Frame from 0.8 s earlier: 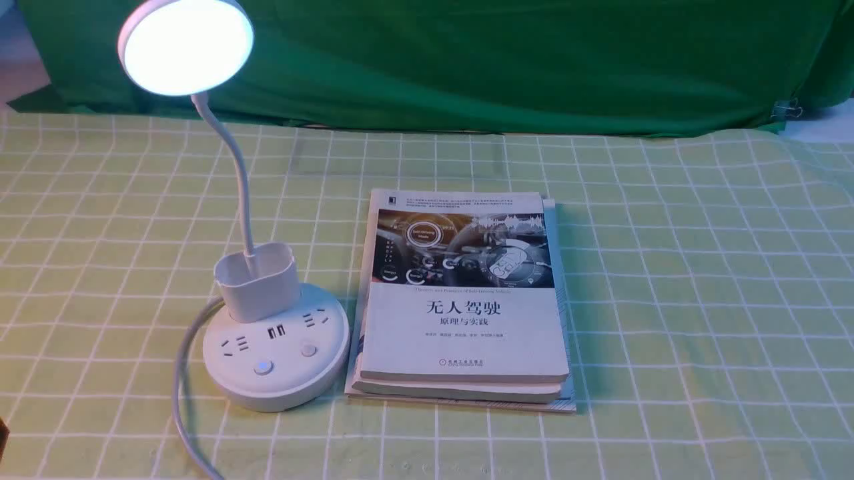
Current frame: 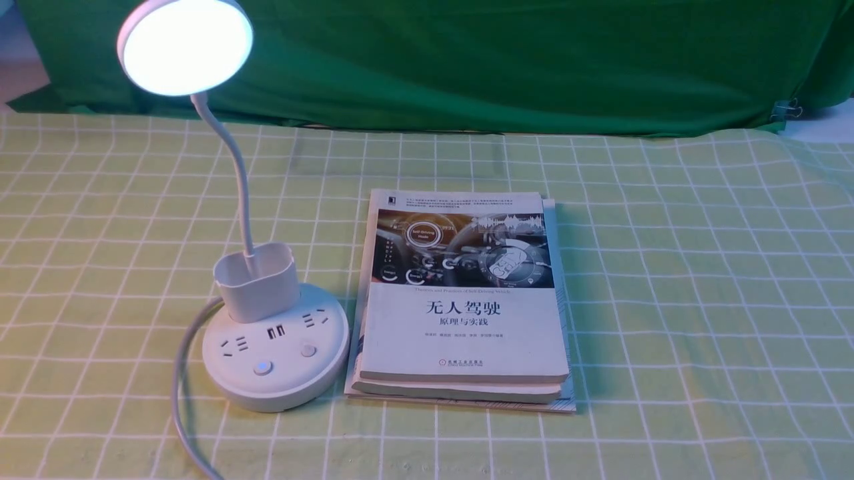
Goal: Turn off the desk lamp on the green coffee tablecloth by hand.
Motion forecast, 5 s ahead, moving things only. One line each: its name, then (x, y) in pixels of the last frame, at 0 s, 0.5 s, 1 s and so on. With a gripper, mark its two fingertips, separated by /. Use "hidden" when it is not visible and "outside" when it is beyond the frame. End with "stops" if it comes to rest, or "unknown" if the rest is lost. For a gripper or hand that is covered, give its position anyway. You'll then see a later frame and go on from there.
robot's left gripper: outside (42, 365)/(45, 365) (273, 411)/(274, 412) (326, 351)/(327, 352) (331, 356)/(333, 357) (330, 337)/(332, 338) (331, 354)/(333, 355) (304, 355)/(306, 356) (227, 330)/(229, 331) (209, 344)/(211, 346) (39, 317)/(40, 317)

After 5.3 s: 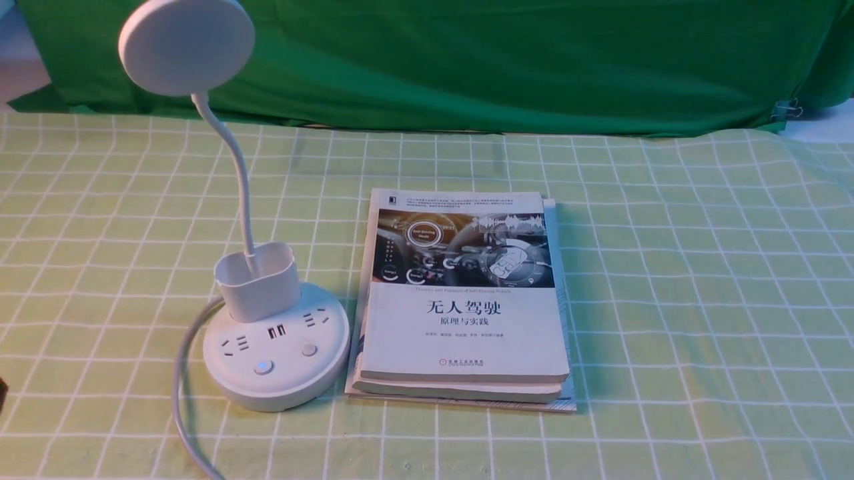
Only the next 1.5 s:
robot's left gripper: outside (9, 423)/(10, 424) stops

